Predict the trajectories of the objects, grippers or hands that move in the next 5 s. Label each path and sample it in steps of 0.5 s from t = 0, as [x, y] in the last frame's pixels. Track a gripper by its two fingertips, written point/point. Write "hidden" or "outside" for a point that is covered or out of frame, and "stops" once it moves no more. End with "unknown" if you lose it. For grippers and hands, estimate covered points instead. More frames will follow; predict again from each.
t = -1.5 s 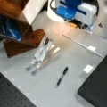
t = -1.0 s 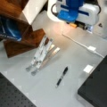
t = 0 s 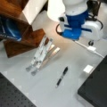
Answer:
gripper: [76, 41]/[90, 45] [79, 46]/[93, 49] [79, 52]/[93, 55] [80, 56]/[94, 58] [79, 59]/[92, 60] [80, 63]/[92, 63] [82, 64]/[93, 64] [82, 67]/[92, 65] [82, 71]/[91, 69] [84, 72]/[92, 70] [86, 71]/[92, 70]

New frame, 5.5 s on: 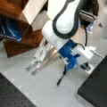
black box lid with white tab: [97, 85] [97, 85] [98, 84] [99, 83] [100, 82] [103, 85] hidden hidden hidden hidden hidden
gripper: [88, 70]/[90, 70] [89, 70]/[90, 70] [90, 69]/[91, 69] [94, 65]/[94, 65] [99, 63]/[99, 63] [105, 62]/outside outside outside outside outside outside

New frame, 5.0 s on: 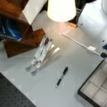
gripper: outside outside outside outside outside outside outside [99, 39]/outside [93, 35]/outside [95, 31]/outside [100, 28]/outside

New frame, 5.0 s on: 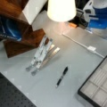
gripper: [100, 28]/outside [100, 24]/outside [99, 26]/outside [102, 29]/outside [102, 33]/[102, 33] [101, 37]/[101, 37] [99, 43]/[99, 43] [97, 44]/[97, 44] [95, 46]/[95, 46] [95, 47]/[95, 48] [94, 50]/[94, 50]

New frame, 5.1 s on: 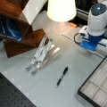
gripper: [94, 50]/[94, 50] [94, 50]/[94, 50] [94, 51]/[94, 51] [99, 51]/[99, 51] [99, 48]/[99, 48] [99, 42]/[99, 42] [98, 39]/[98, 39] [98, 33]/[98, 33] [93, 31]/[102, 34] [88, 29]/[102, 33] [80, 29]/[95, 35]

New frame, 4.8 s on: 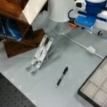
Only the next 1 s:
gripper: [84, 29]/[98, 34] [76, 27]/[91, 33] [73, 23]/[88, 29]

